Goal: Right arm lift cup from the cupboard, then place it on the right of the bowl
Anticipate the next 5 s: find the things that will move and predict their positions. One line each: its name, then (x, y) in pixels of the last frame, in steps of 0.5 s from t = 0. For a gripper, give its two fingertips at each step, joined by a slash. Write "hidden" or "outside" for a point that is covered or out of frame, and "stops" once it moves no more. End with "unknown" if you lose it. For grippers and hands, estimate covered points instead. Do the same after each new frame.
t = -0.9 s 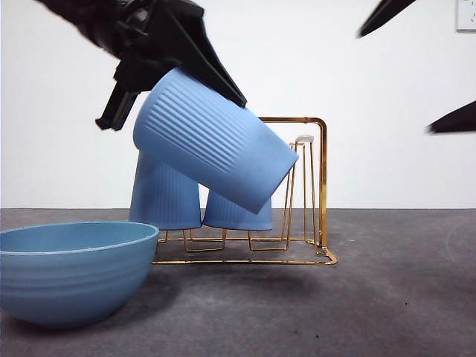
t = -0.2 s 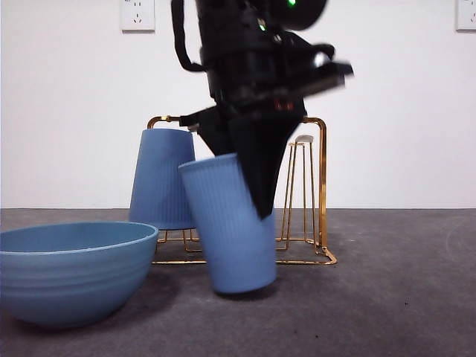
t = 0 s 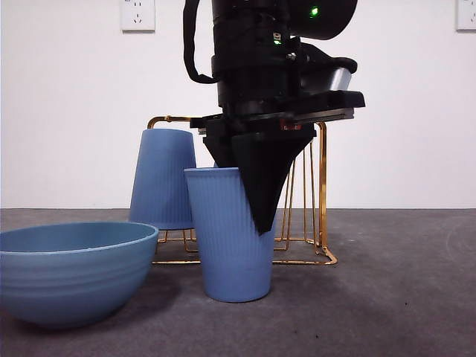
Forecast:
left gripper: (262, 234)/(252, 229) (302, 223)/(232, 218) (131, 16)/(97, 0) outside outside outside outside outside outside outside outside

